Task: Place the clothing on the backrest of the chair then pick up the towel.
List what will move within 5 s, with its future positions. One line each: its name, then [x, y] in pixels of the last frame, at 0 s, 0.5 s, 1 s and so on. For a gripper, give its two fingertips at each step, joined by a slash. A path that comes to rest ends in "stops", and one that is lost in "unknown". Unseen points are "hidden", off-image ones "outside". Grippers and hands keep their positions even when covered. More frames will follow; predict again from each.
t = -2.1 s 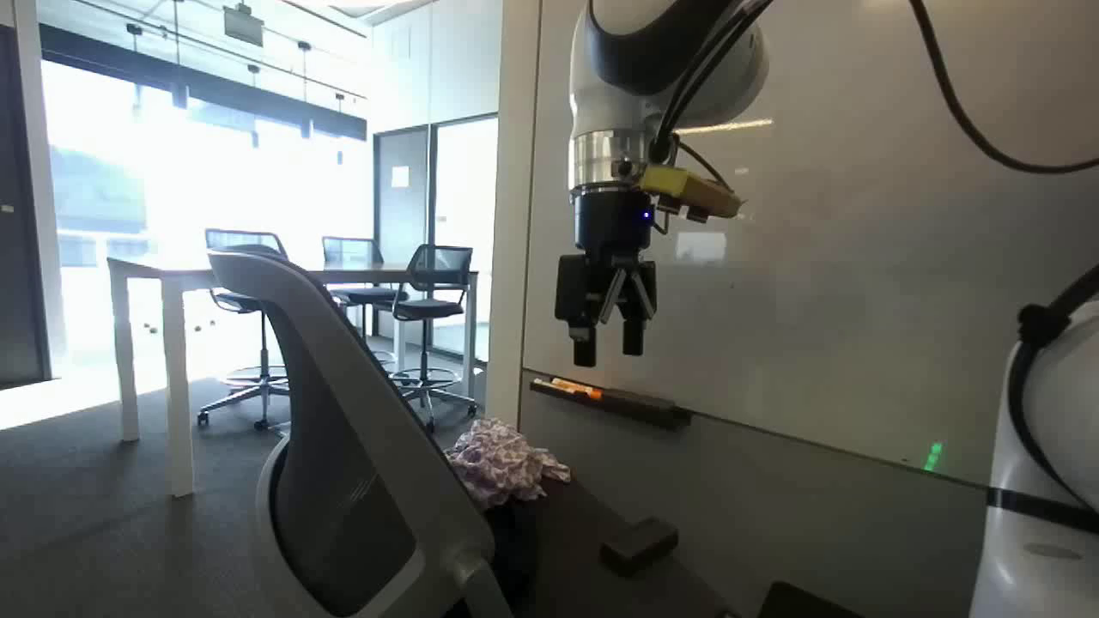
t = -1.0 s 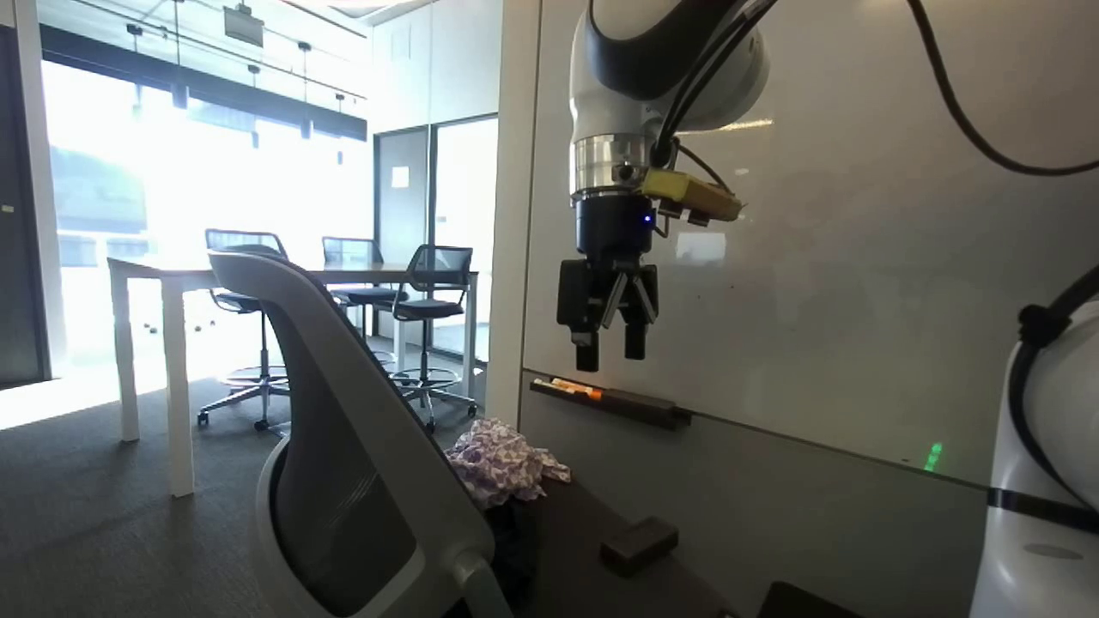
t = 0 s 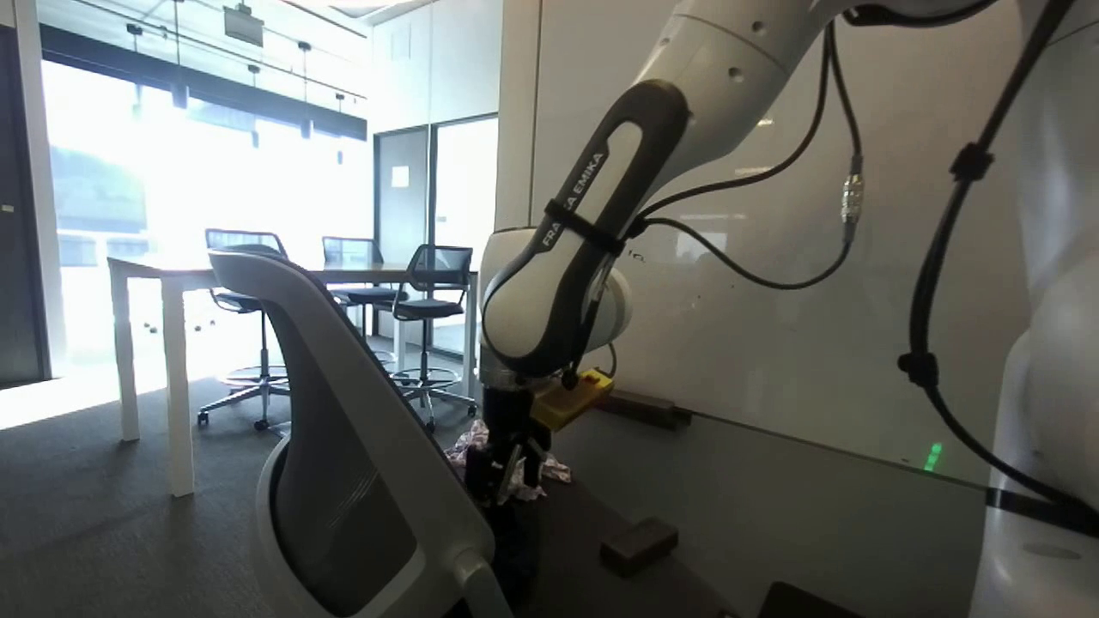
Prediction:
gripper: [530, 485]/[492, 519] [499, 532]/[454, 564] [492, 551]/[445, 583] [516, 558]/[490, 580] [510, 571]/[506, 574] [494, 546]/[491, 549] [476, 466]/[470, 473] [528, 520]/[511, 553] [463, 560]/[436, 612] [453, 573]/[441, 606] [455, 577]/[453, 581]

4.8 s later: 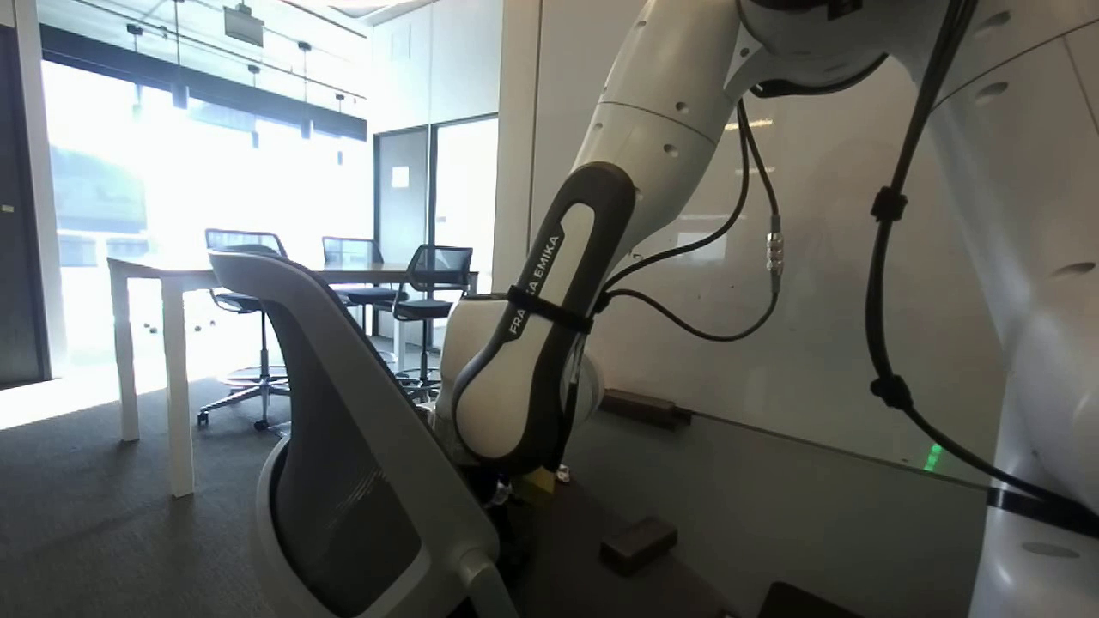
dark navy garment: [460, 541] [453, 530] [420, 467] [350, 331] [273, 245] [223, 283] [206, 288] stops
gripper: [453, 578]/[448, 592] [446, 539]/[443, 543] [418, 395]/[414, 398] [347, 236]/[341, 238] [235, 141]/[225, 141] [2, 209]/outside outside [294, 55]/[193, 22] [465, 186]/[408, 190] [506, 329]/[457, 349] [540, 413]/[498, 439]

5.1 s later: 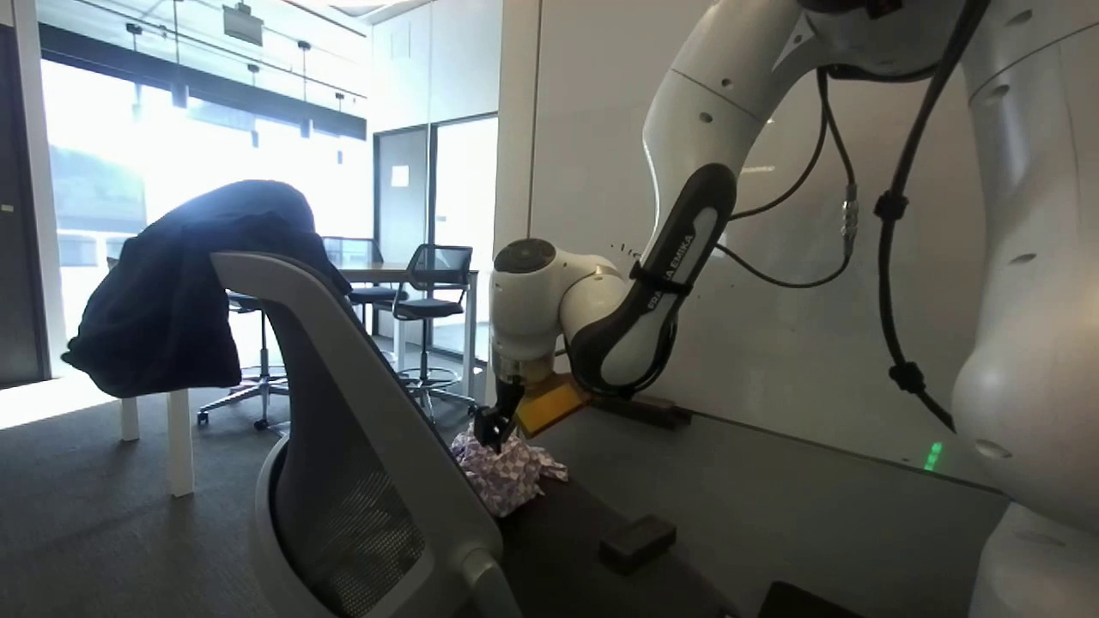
purple and white checkered garment: [498, 467] [498, 467] [498, 467] [495, 464] [486, 458] [460, 434] [404, 356] [354, 242] [285, 180] [209, 206] [180, 229]
gripper: [540, 423]/[497, 449] [528, 445]/[483, 463] [517, 469]/[482, 484] [499, 475]/[489, 480] [489, 462]/[481, 465] [446, 393]/[437, 396] [402, 273]/[391, 276] [347, 113]/[333, 111] [239, 74]/[223, 67] [46, 121]/[16, 106] outside

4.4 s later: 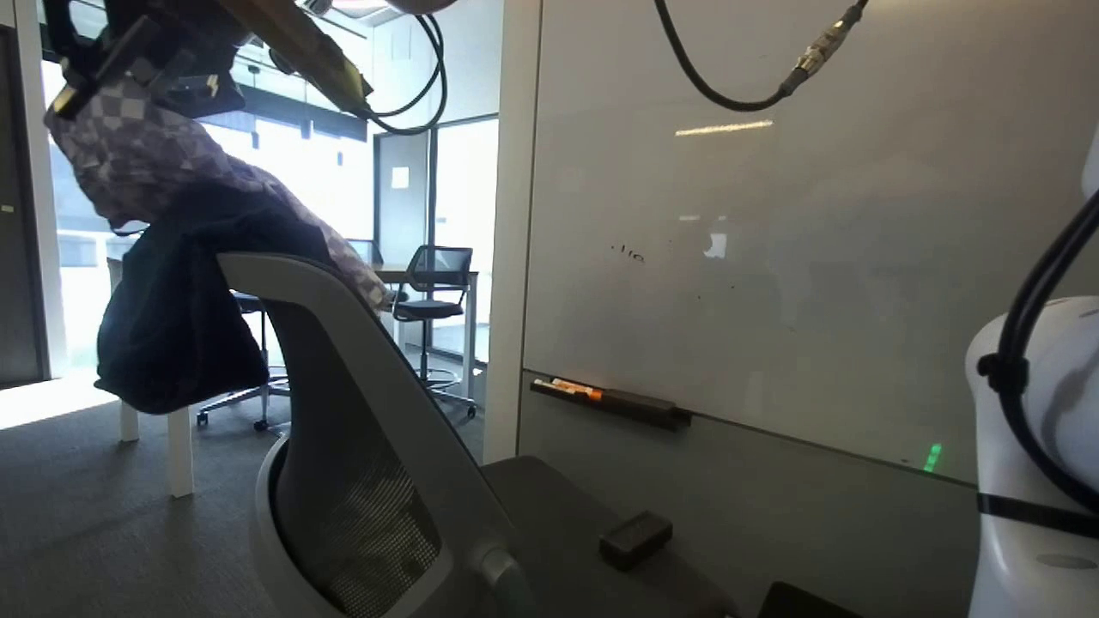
purple and white checkered garment: [215, 201] [186, 225] [157, 248] [138, 266] stops
gripper: [98, 126]/[72, 112] outside [139, 90]/outside [312, 115]/[228, 81] [383, 161]/[298, 156] [526, 306]/[471, 319] [555, 420]/[506, 437] [492, 498]/[436, 516] [446, 515]/[388, 525] [444, 564]/[385, 576] [425, 589]/[367, 603]

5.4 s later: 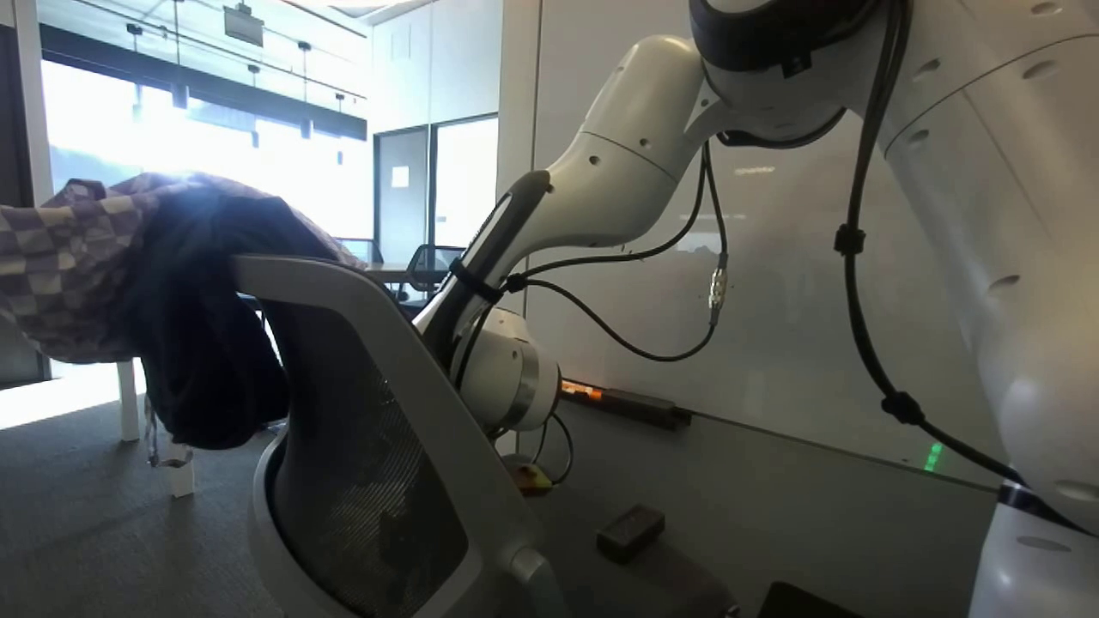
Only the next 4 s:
cream towel: [392, 536] [405, 523] [418, 511] [440, 488] [482, 421] [446, 392] [423, 390] [413, 392] [424, 397]
gripper: [424, 592]/[396, 600] [417, 589]/[410, 591] [425, 536]/[418, 538] [453, 446]/[446, 448] [497, 344]/[490, 347] [465, 319]/[458, 322] [439, 321]/[432, 323] [396, 318]/[388, 319] [419, 318]/[412, 320]

